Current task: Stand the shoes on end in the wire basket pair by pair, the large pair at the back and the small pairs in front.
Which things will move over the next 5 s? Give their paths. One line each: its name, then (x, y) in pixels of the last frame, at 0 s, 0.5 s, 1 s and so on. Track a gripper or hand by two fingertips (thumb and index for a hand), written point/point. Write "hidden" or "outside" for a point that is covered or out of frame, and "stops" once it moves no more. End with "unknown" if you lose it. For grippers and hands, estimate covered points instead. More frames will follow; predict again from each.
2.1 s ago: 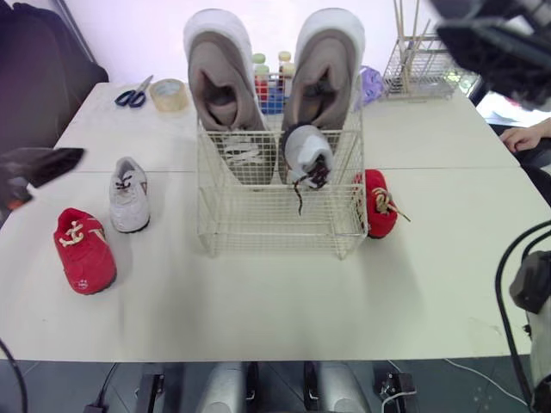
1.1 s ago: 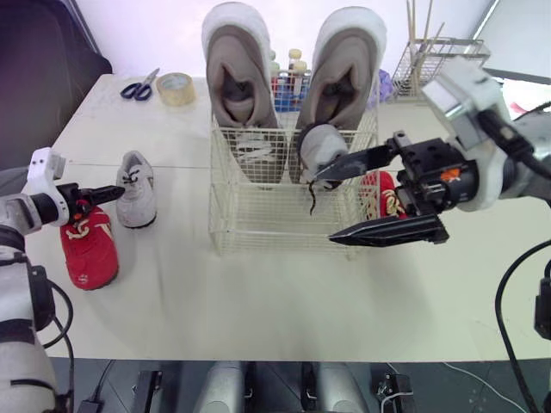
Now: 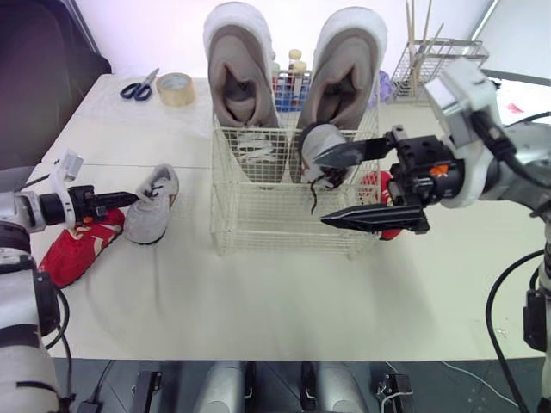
small white shoe: (152, 206) (154, 207) (148, 201) (142, 194) (115, 170) (90, 65) (215, 57) (245, 93) (274, 129) (271, 152) (271, 162)
small red shoe: (382, 205) (378, 204) (378, 204) (379, 203) (383, 205) (384, 205) (382, 206) (390, 209) (397, 212) stops
small red shoe: (82, 247) (81, 248) (84, 246) (88, 243) (100, 237) (99, 236) (100, 236) (109, 232) (119, 229) stops
left gripper: (139, 198)/(134, 200) (153, 196)/(147, 200) (146, 190)/(141, 193) (139, 183)/(135, 187) (110, 161)/(108, 165) (76, 53)/(69, 57) (202, 13)/(189, 9) (235, 71)/(221, 66) (268, 130)/(254, 123) (269, 158)/(245, 141) (254, 183)/(223, 163)
right gripper: (320, 219)/(313, 161) (321, 221)/(314, 163) (334, 230)/(325, 170) (346, 238)/(337, 177) (348, 239)/(337, 177) (358, 194)/(360, 139) (369, 158)/(377, 117) (377, 178)/(387, 138) (384, 198)/(398, 159) (380, 198)/(392, 160) (372, 198)/(384, 162)

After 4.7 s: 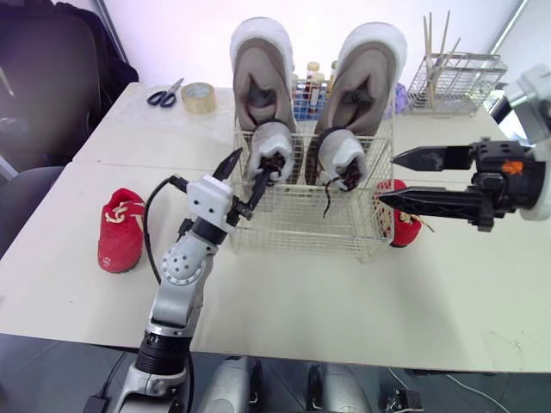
small white shoe: (270, 162) (271, 163) (270, 163) (261, 164) (257, 165) (256, 165) (251, 165) (230, 166) (246, 161) (245, 159) hidden
small red shoe: (398, 213) (399, 213) (398, 213) (391, 211) (387, 210) (387, 204) (393, 200) hidden (303, 190) (302, 225) (281, 179)
small red shoe: (121, 231) (121, 231) (119, 231) (115, 237) (113, 237) (110, 239) (105, 241) (83, 254) (96, 243) stops
left gripper: (269, 169)/(242, 148) (244, 192)/(210, 174) (222, 125)/(171, 108) (289, 257)/(263, 217) (286, 305)/(263, 259) (283, 304)/(260, 258) (267, 286)/(246, 244) (207, 230)/(194, 199) (154, 202)/(154, 173) (231, 242)/(237, 206) (237, 209)/(238, 189)
right gripper: (378, 198)/(390, 161) (368, 198)/(380, 163) (400, 174)/(420, 151) (432, 240)/(467, 234) (381, 238)/(421, 234) (377, 222)/(412, 219) (381, 212)/(413, 211) outside (362, 192)/(329, 132) (365, 208)/(316, 165) (380, 168)/(344, 136)
human hand: outside outside outside (517, 155)/(523, 166) (524, 164)/(532, 177) outside outside (530, 181)/(540, 195) outside outside outside

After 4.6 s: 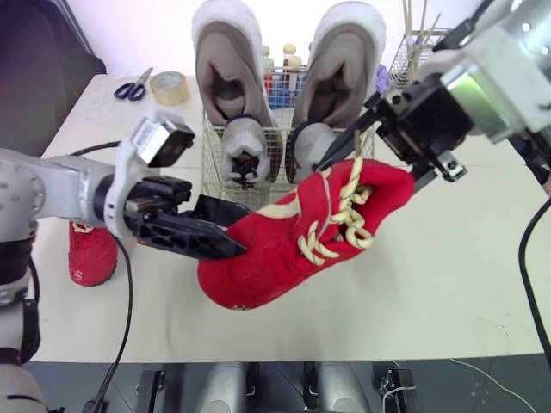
small white shoe: (245, 158) hidden hidden hidden hidden hidden (258, 158) stops
small red shoe: (301, 232) (276, 166) (251, 99) (269, 103) (281, 104) (291, 105) (306, 105) (313, 136) (321, 167) (328, 198) (333, 201)
small red shoe: (94, 242) (97, 239) (101, 237) (105, 234) stops
left gripper: (246, 250)/(254, 213) (235, 199)/(235, 184) (223, 148)/(215, 155) (247, 148)/(239, 155) (257, 148)/(249, 155) (263, 149)/(255, 156) (263, 180)/(250, 161) (256, 202)/(244, 182) (249, 225)/(238, 203) (243, 247)/(232, 225) (237, 247)/(225, 227)
right gripper: (366, 211)/(313, 171) (384, 157)/(351, 127) (401, 103)/(389, 83) (328, 95)/(325, 106) (305, 96)/(308, 113) (295, 101)/(301, 116) (303, 108)/(312, 108) (317, 143)/(326, 136) (331, 177)/(340, 163) (345, 212)/(355, 190) (351, 218)/(358, 184)

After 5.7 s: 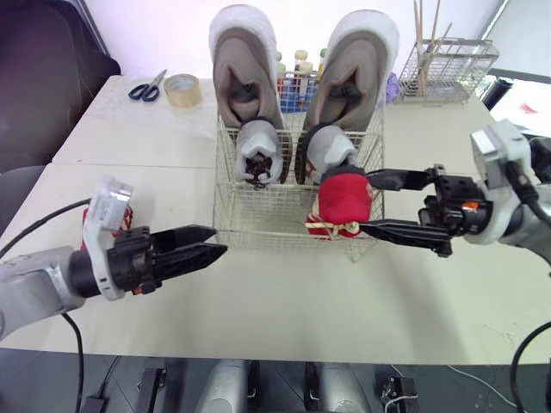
small white shoe: (259, 160) (260, 160) (260, 160) (252, 160) (250, 161) (246, 161) (256, 160) (255, 160) (257, 161) (264, 161) (271, 162)
small red shoe: (341, 205) (342, 206) (343, 208) (340, 208) (339, 209) (336, 210) (343, 209) (342, 209) (344, 209) (348, 210) (352, 211)
small red shoe: (107, 234) (107, 234) (108, 234) (100, 240) (95, 242) (92, 243) (108, 234) (121, 132) (151, 102) (194, 135) (238, 169)
left gripper: (228, 248)/(217, 231) (227, 246)/(215, 229) (226, 244)/(214, 228) (167, 203)/(154, 197) (48, 240)/(41, 241) (73, 245)/(66, 247) (104, 231)/(97, 236) (109, 132)/(102, 136) (135, 106)/(127, 105) (179, 143)/(169, 134) (222, 179)/(210, 164)
right gripper: (358, 226)/(363, 176) (362, 222)/(366, 176) (366, 217)/(369, 175) (428, 129)/(436, 79) (340, 220)/(313, 151) (362, 257)/(312, 186) (363, 250)/(324, 178) (359, 187)/(346, 130) (370, 173)/(366, 127) (390, 201)/(381, 159) (410, 229)/(396, 191)

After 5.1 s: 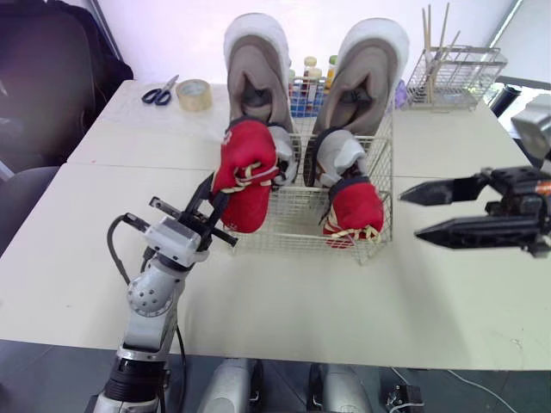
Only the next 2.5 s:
small red shoe: (353, 212) (351, 212) (349, 212) (343, 213) (322, 216) (320, 216)
small red shoe: (246, 176) (248, 184) (249, 193) (252, 201) (256, 204) (255, 205)
left gripper: (231, 187)/(219, 169) (235, 199)/(214, 175) (239, 212)/(209, 181) (239, 226)/(203, 192) (216, 248)/(180, 228) (166, 263)/(131, 257)
right gripper: (414, 234)/(399, 197) (402, 244)/(388, 207) (391, 255)/(378, 216) (379, 264)/(368, 225) (379, 263)/(372, 230) (412, 257)/(412, 237)

